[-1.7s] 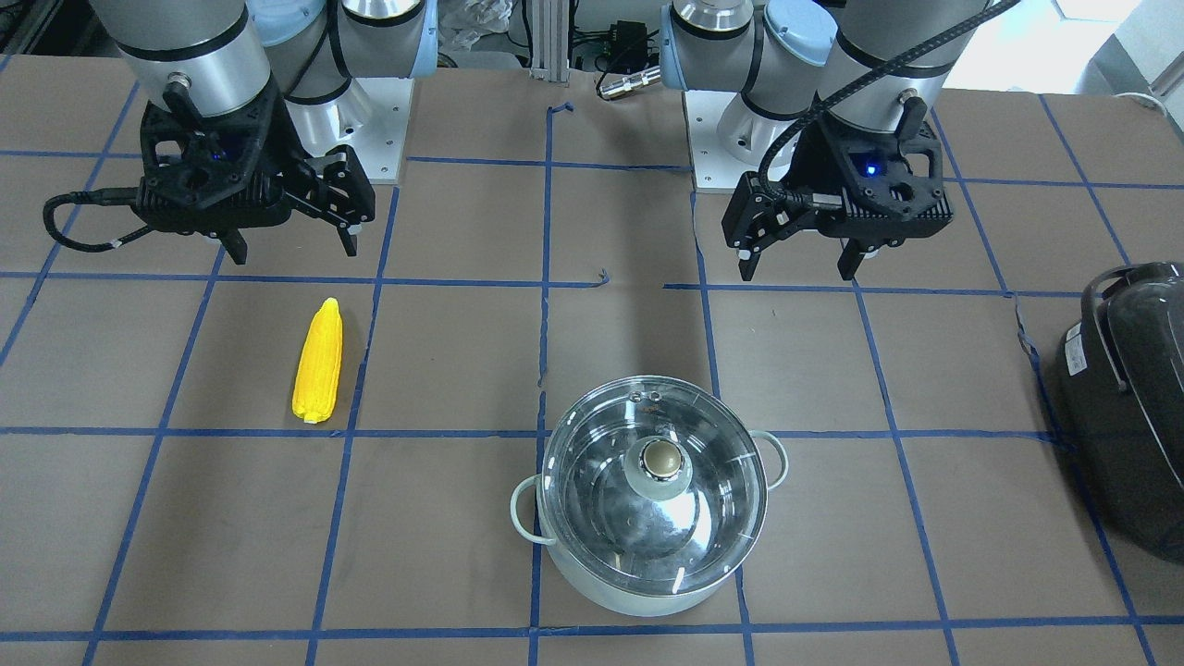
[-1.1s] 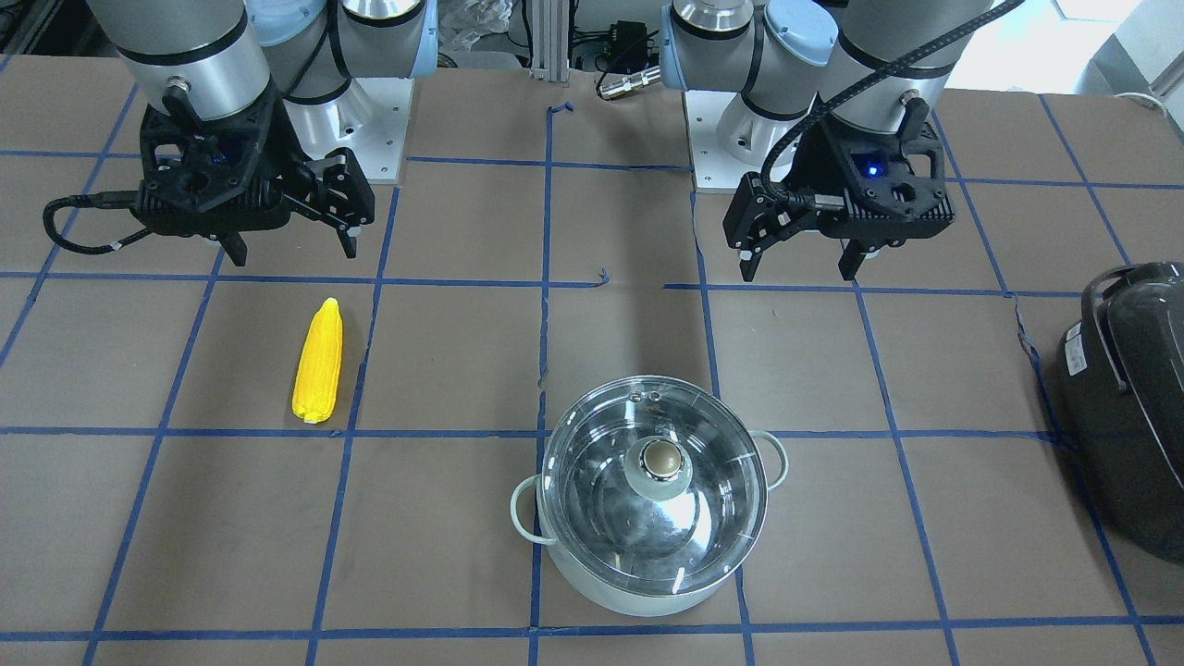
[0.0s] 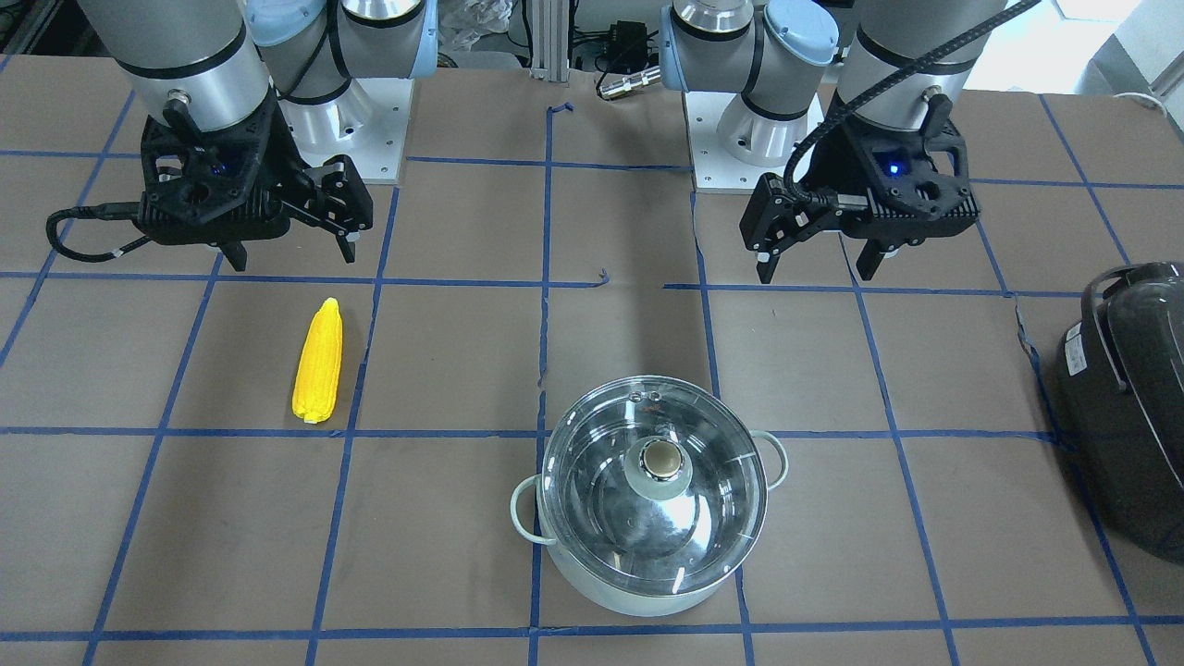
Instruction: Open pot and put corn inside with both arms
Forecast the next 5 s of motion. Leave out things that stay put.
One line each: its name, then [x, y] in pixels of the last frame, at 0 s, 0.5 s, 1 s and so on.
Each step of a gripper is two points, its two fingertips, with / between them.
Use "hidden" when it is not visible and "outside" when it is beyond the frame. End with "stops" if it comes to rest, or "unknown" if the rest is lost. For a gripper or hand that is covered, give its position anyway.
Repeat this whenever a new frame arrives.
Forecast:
glass pot lid: [655, 481] [655, 481] [655, 481] [655, 481] [655, 481] [704, 482] [770, 484] [835, 486] [881, 477] [916, 463] [904, 456]
robot's left gripper: [857, 278]/[766, 281] [851, 329]/[764, 334] [795, 408]/[710, 415] [739, 461]/[651, 468] [707, 469]/[622, 474] [686, 468]/[625, 472] [686, 468]/[641, 471] [824, 478]/[777, 483] [955, 463]/[913, 462] [950, 456]/[912, 452] [915, 439]/[879, 435]
robot's right gripper: [348, 260]/[249, 268] [345, 266]/[247, 273] [325, 273]/[227, 277] [307, 287]/[213, 288] [306, 333]/[217, 333] [316, 352]/[233, 354] [332, 364]/[258, 367] [340, 375]/[270, 379] [349, 385]/[283, 390] [356, 380]/[293, 388] [344, 385]/[306, 389]

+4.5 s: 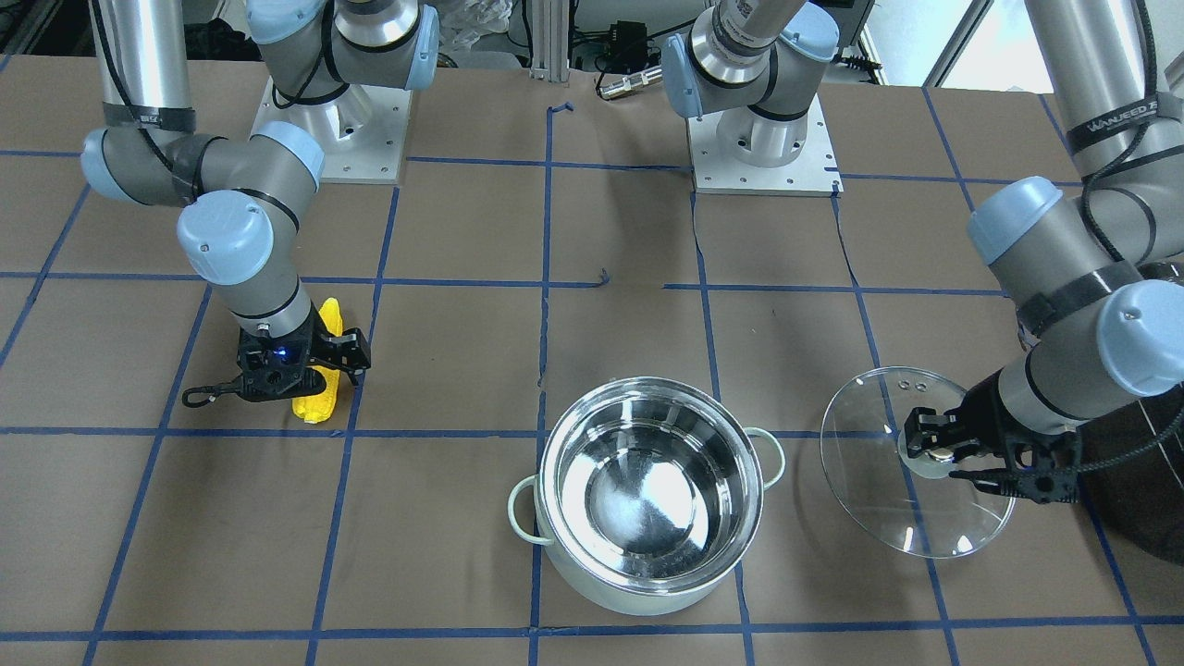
glass pot lid: [918, 462] [904, 456] [890, 449] stops
yellow corn cob: [318, 363] [313, 366] [308, 369] [307, 375] [369, 396] [471, 427] [574, 458] [636, 482] [649, 496] stops
robot's left gripper: [948, 455]/[910, 451] [914, 438]/[877, 435] [938, 432]/[871, 426] [965, 370]/[882, 358] [932, 277]/[832, 258] [879, 250]/[780, 242] [868, 243]/[772, 241] stops
robot's right gripper: [356, 380]/[293, 388] [344, 385]/[307, 389] [326, 395]/[301, 396] [313, 408]/[285, 409] [366, 408]/[335, 408] [479, 428]/[447, 426] [602, 480]/[571, 477] [659, 490]/[630, 488] [679, 486]/[634, 483] [701, 478]/[619, 473] [611, 469]/[523, 471]

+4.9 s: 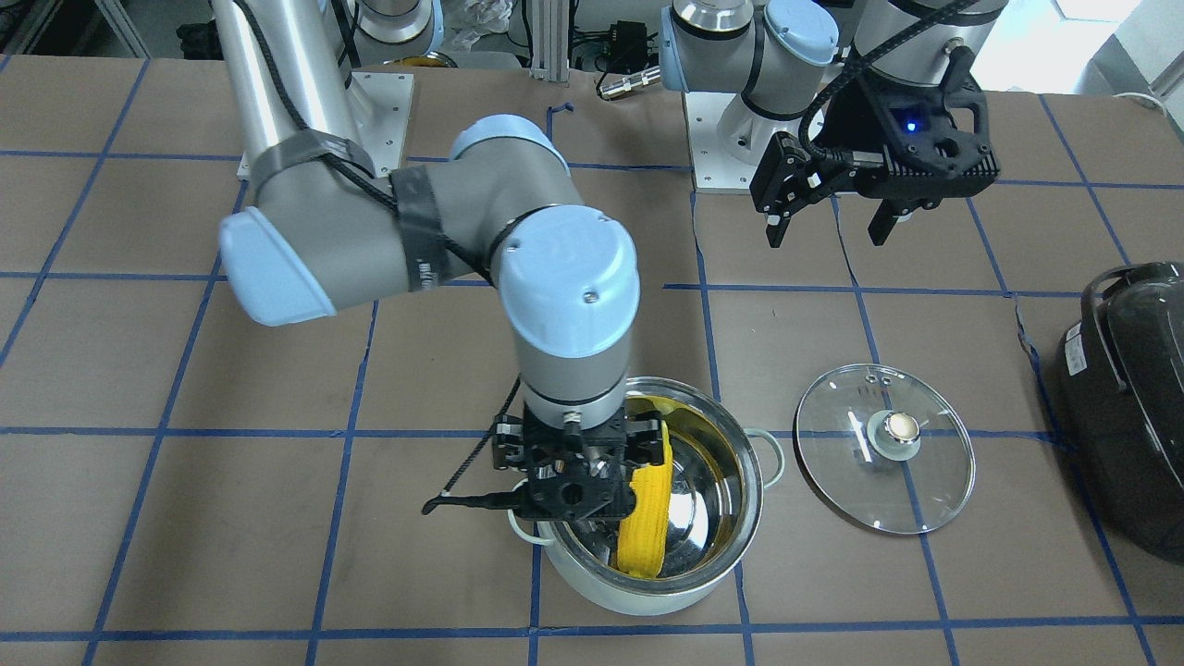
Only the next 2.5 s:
robot's right gripper: [629, 471]/[542, 472] [408, 408]/[312, 417] [326, 286]/[227, 295] [344, 250]/[249, 255] stops

